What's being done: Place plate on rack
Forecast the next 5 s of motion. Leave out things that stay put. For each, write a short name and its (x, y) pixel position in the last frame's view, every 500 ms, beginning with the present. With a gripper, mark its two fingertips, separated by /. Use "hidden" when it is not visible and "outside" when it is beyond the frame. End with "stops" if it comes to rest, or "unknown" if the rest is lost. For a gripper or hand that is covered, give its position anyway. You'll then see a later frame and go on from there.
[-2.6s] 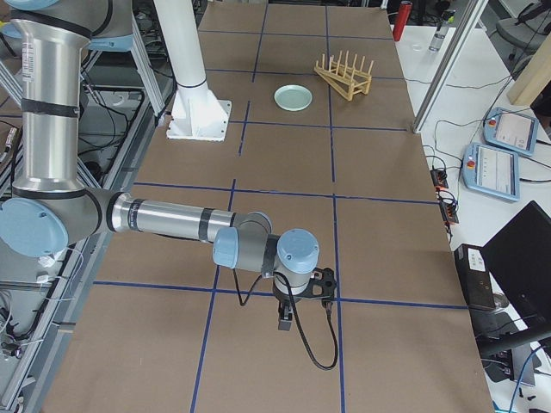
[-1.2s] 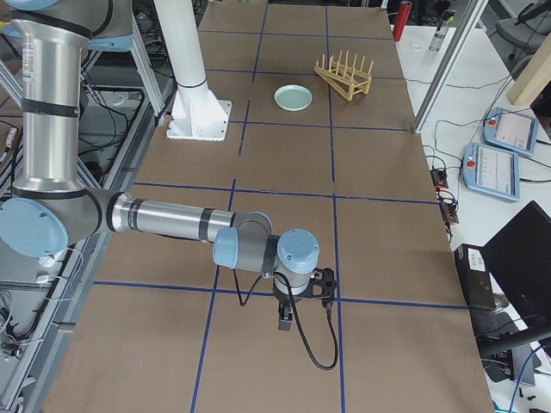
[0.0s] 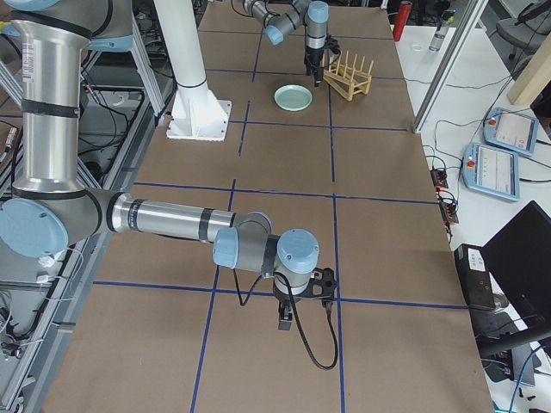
pale green plate: (293, 98) (293, 98) (293, 98) (293, 98) (293, 98) (303, 92) (331, 70) (347, 53) (359, 39) (366, 35) (366, 40)
right gripper: (317, 86)/(309, 76) (308, 106)/(302, 95) (303, 113)/(299, 103) (301, 111)/(299, 104) (299, 109)/(298, 106) (309, 97)/(308, 94) (338, 64)/(337, 62) (354, 42)/(352, 40) (364, 24)/(363, 23) (370, 19)/(369, 18) (371, 25)/(369, 24)

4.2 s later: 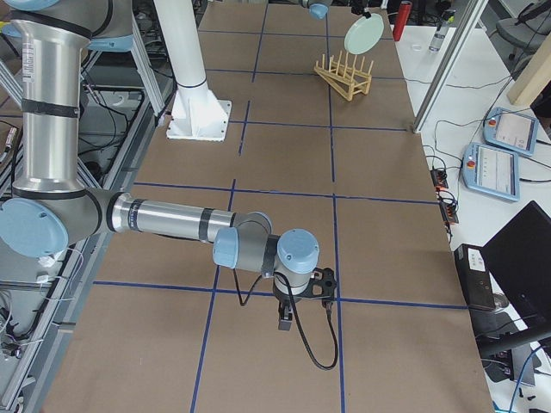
pale green plate: (364, 34) (367, 36) (366, 44) (363, 52) (362, 55) (360, 59) stops
right gripper: (368, 17)/(367, 16) (372, 20)/(370, 19) (370, 28)/(368, 27) (368, 37)/(366, 36) (365, 38)/(361, 41) (362, 40)/(356, 45) (359, 41)/(351, 50) outside outside outside outside

